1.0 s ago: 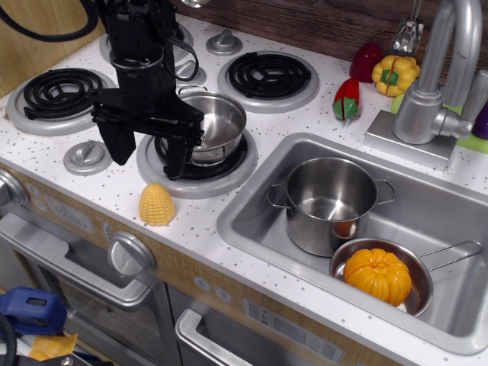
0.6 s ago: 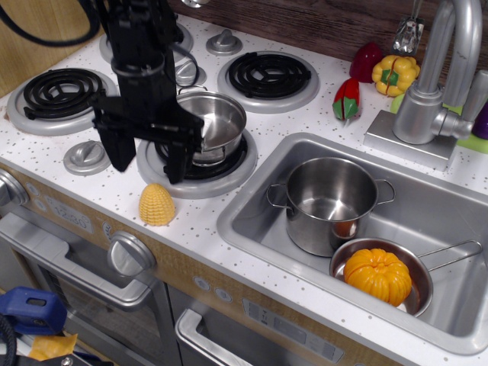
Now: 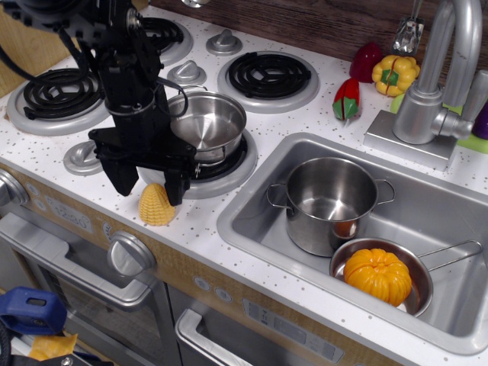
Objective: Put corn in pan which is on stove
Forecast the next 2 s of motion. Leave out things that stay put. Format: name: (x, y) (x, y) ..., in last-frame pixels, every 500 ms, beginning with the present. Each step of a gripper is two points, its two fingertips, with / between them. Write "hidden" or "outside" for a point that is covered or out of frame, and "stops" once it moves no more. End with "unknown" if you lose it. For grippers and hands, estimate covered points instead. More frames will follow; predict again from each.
yellow toy corn: (156, 205) (155, 195) (154, 179) (174, 122) (190, 111)
black robot gripper: (125, 194)/(175, 205) (129, 197)/(173, 206) (130, 181)/(168, 190) (152, 122)/(187, 135) (169, 108)/(200, 121)

